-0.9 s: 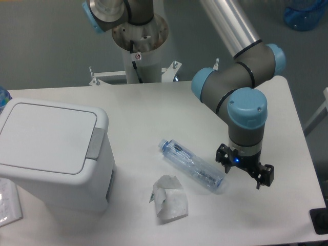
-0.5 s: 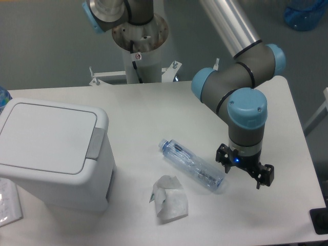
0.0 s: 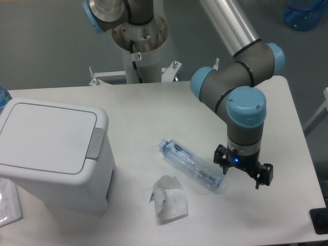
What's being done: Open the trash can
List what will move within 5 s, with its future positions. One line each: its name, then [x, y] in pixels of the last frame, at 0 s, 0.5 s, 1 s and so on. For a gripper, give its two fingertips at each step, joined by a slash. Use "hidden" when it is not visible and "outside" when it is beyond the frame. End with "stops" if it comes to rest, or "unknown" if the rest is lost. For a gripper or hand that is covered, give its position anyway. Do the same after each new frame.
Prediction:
white trash can lid: [47, 138] [47, 138] [47, 138] [47, 138] [47, 138] [47, 138] [47, 138] [47, 138] [47, 138] [47, 138] [33, 131]
gripper: [259, 186]/[229, 172] [242, 189]/[208, 183] [221, 182]/[182, 176] [201, 165]/[158, 158] [152, 167]/[111, 156] [142, 159]/[103, 149] [142, 160]/[104, 150] [141, 159]/[103, 149] [134, 159]/[96, 148] stops

